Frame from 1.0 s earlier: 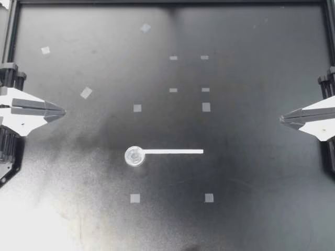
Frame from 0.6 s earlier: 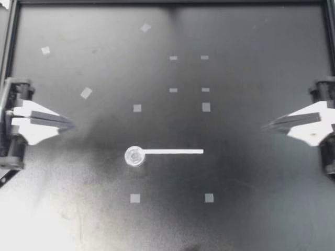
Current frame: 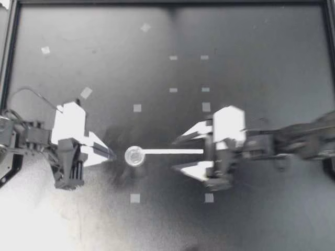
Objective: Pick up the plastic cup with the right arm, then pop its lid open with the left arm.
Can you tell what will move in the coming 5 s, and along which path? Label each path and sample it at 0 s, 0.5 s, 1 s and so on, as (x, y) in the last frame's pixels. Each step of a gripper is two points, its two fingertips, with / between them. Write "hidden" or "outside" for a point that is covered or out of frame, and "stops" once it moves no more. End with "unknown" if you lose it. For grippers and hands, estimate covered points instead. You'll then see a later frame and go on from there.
clear plastic cup: (135, 156) (135, 156) (135, 156) (135, 156) (136, 157) (138, 157) (140, 158) (141, 158) (149, 161) (148, 164) (140, 164)
clear plastic lid: (135, 156) (135, 156) (135, 156) (135, 156) (134, 156) (134, 156) (135, 157) (137, 158) (146, 161) (146, 164) (138, 164)
robot's left gripper: (109, 149)/(109, 149) (116, 154)/(116, 154) (121, 149)/(121, 149) (123, 148)/(123, 148) (122, 149)/(122, 149) (124, 149)/(124, 149) (123, 148)/(123, 148) (103, 140)/(103, 140) (114, 157)/(114, 158) (122, 155)/(120, 163) (119, 153)/(115, 160)
robot's right gripper: (182, 165)/(183, 134) (159, 168)/(162, 140) (151, 164)/(155, 136) (147, 165)/(151, 137) (145, 166)/(149, 138) (141, 166)/(145, 139) (141, 159)/(145, 143) (146, 161)/(147, 149) (157, 163)/(156, 152) (156, 167)/(153, 155) (146, 167)/(143, 155)

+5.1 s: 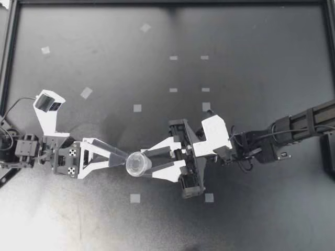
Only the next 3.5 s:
clear plastic cup: (139, 164) (136, 164) (143, 164) (150, 156) (151, 163) stops
clear plastic lid: (136, 164) (135, 165) (85, 242) (76, 250) stops
robot's left gripper: (119, 154)/(115, 161) (120, 156)/(115, 164) (120, 157)/(115, 166) (118, 141)/(113, 174) (118, 136)/(114, 173) stops
robot's right gripper: (145, 167)/(143, 155) (140, 166)/(138, 154) (145, 165)/(144, 154) (153, 160)/(152, 149) (154, 167)/(152, 156) stops

